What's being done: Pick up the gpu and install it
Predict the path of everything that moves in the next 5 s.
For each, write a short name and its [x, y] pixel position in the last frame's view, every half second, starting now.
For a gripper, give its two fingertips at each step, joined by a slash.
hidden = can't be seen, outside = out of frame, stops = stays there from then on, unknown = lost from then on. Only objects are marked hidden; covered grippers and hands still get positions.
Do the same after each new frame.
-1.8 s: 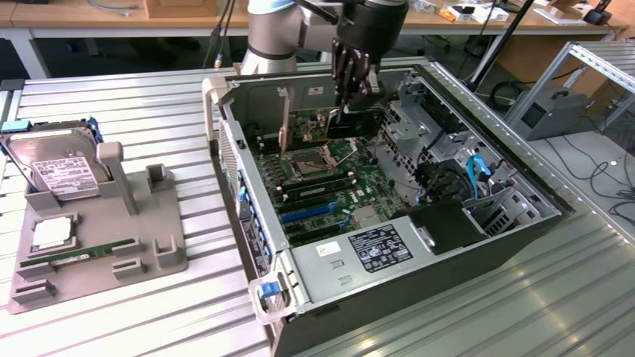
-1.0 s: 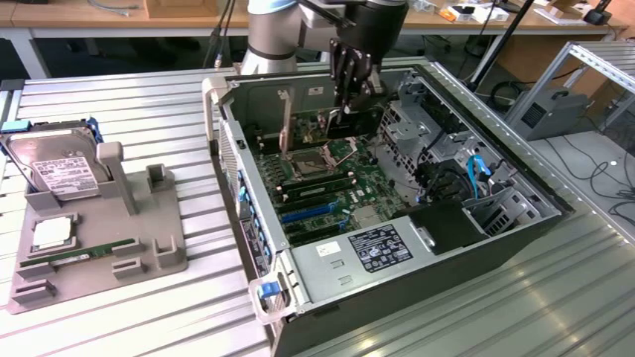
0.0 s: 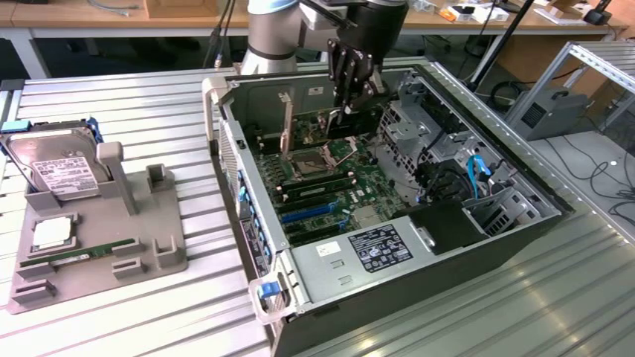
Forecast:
graphics card with metal bracket: [332, 127] [332, 127] [330, 128] [328, 129] [328, 130] [329, 133] [330, 135] [330, 138] [331, 140] stops
gripper: [338, 113]/[343, 121] [338, 114]/[343, 121] [337, 114]/[342, 122] [333, 115]/[338, 122] [334, 115]/[338, 124] [335, 118]/[339, 126] [336, 121]/[341, 130] [337, 124]/[341, 132] [337, 126]/[342, 135] stops

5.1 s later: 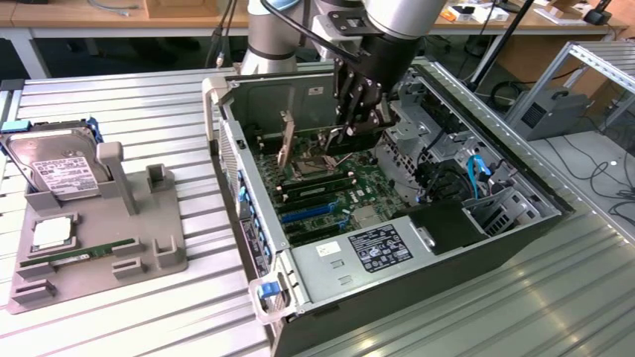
graphics card with metal bracket: [332, 144] [332, 146] [332, 147] [333, 149] [333, 150] [334, 152] [335, 154] [335, 155] [335, 157] stops
gripper: [339, 130]/[343, 139] [339, 132]/[344, 141] [340, 134]/[345, 143] [340, 135]/[345, 144] [341, 137]/[346, 146] [341, 139]/[346, 148] [342, 140]/[346, 149] [342, 141]/[347, 151] [343, 144]/[347, 153] stops

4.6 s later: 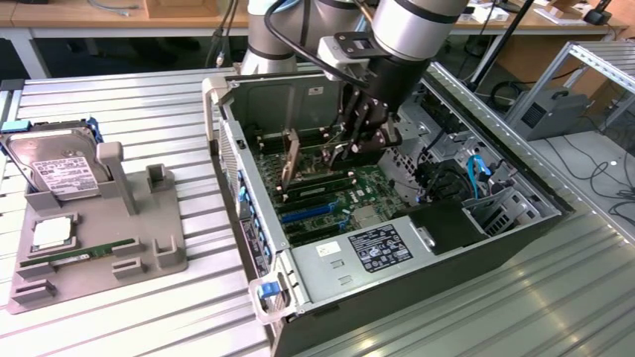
graphics card with metal bracket: [336, 160] [336, 161] [336, 162] [337, 164] [337, 165] [337, 167] [338, 169] [338, 170] stops
gripper: [343, 146]/[348, 155] [344, 147]/[349, 157] [344, 149]/[349, 158] [344, 151]/[349, 160] [345, 152]/[350, 162] [345, 154]/[350, 163] [346, 155]/[351, 164] [346, 156]/[351, 166] [346, 158]/[351, 167] stops

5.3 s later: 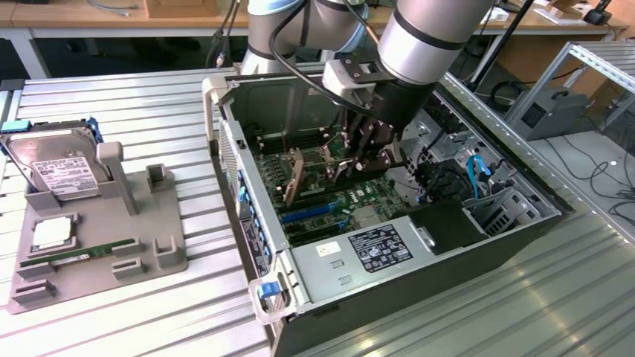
graphics card with metal bracket: [340, 176] [341, 178] [342, 179] [342, 180] [343, 182] [343, 183] [343, 185] stops
gripper: [347, 162]/[352, 172] [348, 164]/[353, 174] [348, 166]/[353, 175] [349, 167]/[354, 177] [349, 168]/[354, 178] [349, 170]/[354, 180] [350, 171]/[355, 181] [350, 173]/[355, 183] stops

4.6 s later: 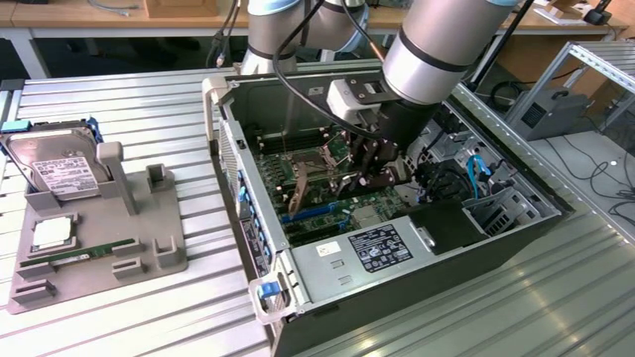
graphics card with metal bracket: [345, 187] [343, 189] [340, 188] [336, 187] [333, 187] [331, 188] [329, 188] [326, 186] [324, 183] [319, 185] [316, 188]
gripper: [351, 176]/[356, 186] [350, 177]/[355, 187] [347, 177]/[352, 187] [344, 174]/[349, 183] [342, 174]/[346, 184] [338, 176]/[343, 186] [337, 177]/[342, 187] [335, 175]/[340, 184] [333, 171]/[337, 180] [327, 173]/[332, 182] [323, 177]/[327, 186]

